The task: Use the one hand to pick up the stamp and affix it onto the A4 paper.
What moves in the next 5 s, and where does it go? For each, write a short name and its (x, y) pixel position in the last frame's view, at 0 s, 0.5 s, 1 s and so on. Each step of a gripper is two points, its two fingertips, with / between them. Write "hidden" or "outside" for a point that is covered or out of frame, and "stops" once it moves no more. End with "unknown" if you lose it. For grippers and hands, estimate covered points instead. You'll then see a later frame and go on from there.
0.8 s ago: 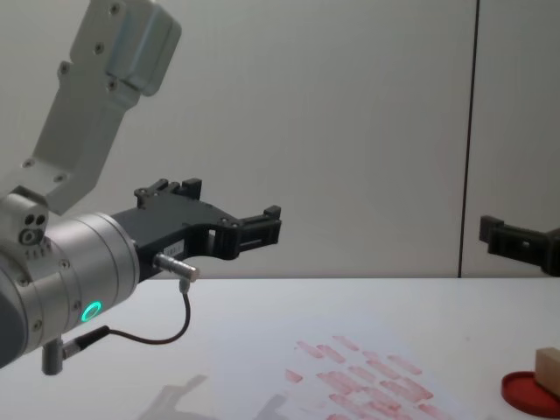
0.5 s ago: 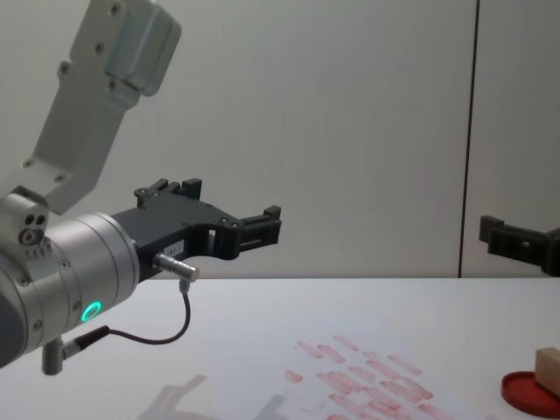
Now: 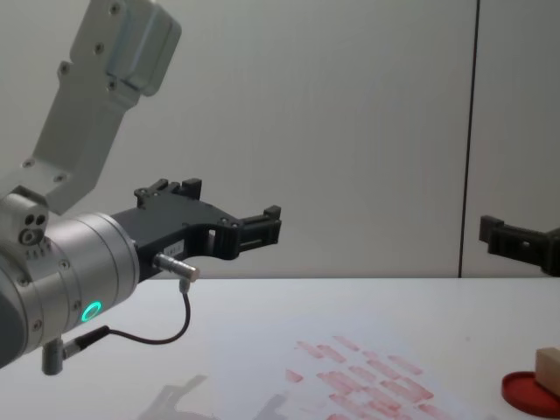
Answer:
wooden stamp: (550, 371) (550, 371) (550, 371) (550, 371) (550, 370) (549, 368) (548, 364) (495, 343) (447, 328) (416, 343) (400, 355)
right gripper: (486, 228)/(558, 233) (486, 241)/(558, 242) (504, 280)/(558, 280) (518, 325)/(558, 324) (522, 336)/(558, 333) (525, 346)/(557, 342) (527, 352)/(555, 346) (475, 330)/(502, 325) (427, 316)/(454, 311) (396, 331)/(421, 326) (381, 343)/(405, 339)

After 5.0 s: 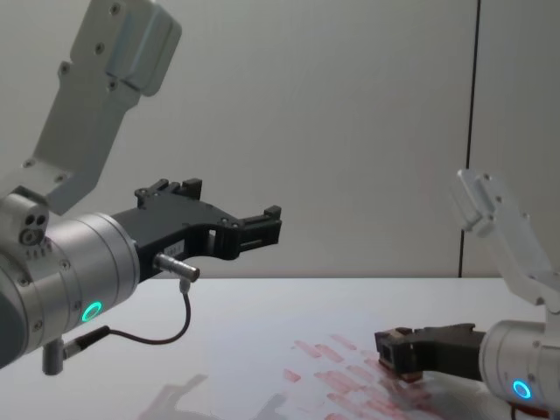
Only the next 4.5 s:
wooden stamp: (400, 355) (397, 360) (396, 354) (395, 329) (404, 249) (453, 244) (503, 287) (534, 342) (540, 365) (538, 372)
right gripper: (381, 343)/(405, 339) (379, 348)/(403, 343) (377, 342)/(402, 337) (376, 318)/(401, 313) (386, 239)/(412, 234) (435, 233)/(462, 229) (484, 274)/(512, 271) (513, 329)/(542, 325) (512, 348)/(553, 344) (501, 351)/(558, 346)

